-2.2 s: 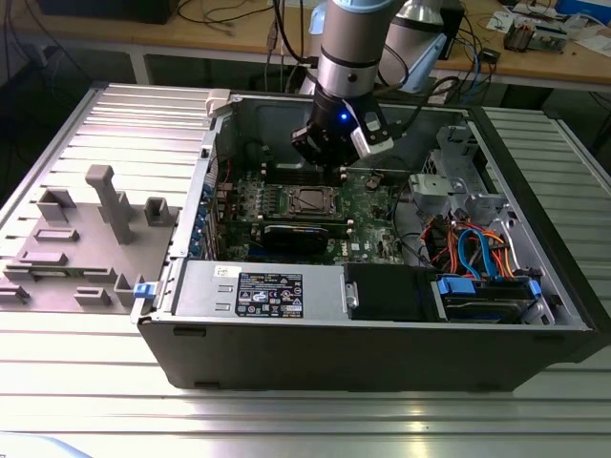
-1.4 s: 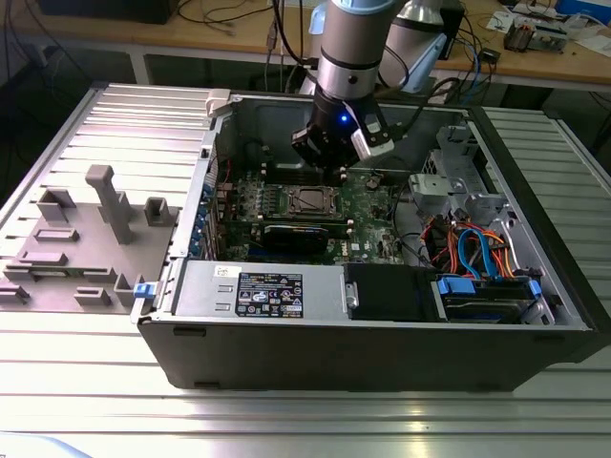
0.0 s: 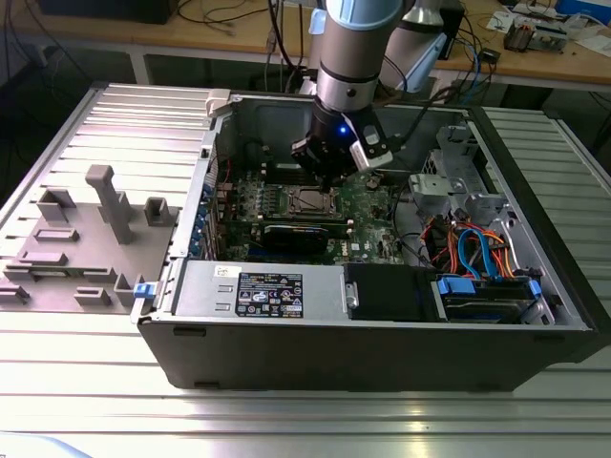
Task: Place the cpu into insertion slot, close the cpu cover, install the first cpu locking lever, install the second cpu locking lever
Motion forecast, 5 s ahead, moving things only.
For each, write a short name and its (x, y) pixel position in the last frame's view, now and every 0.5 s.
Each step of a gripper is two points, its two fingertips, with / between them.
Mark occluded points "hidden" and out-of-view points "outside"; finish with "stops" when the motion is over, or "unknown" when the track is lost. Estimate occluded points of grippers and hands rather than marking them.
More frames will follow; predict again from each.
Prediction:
gripper: (325, 190)/(325, 190) (325, 189)/(325, 189) (326, 186)/(326, 186) (326, 188)/(326, 188) (326, 193)/(326, 193) (326, 197)/(326, 197) (326, 201)/(325, 201) (321, 202)/(321, 201) (321, 203)/(320, 203) (317, 204)/(317, 204) (312, 206)/(312, 206)

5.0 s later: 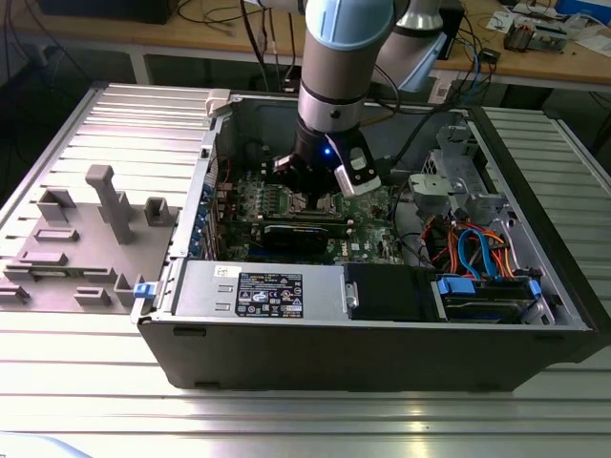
gripper: (312, 206)/(312, 206) (307, 207)/(306, 207) (303, 209)/(303, 209) (299, 211)/(298, 211) (297, 212)/(297, 212) stops

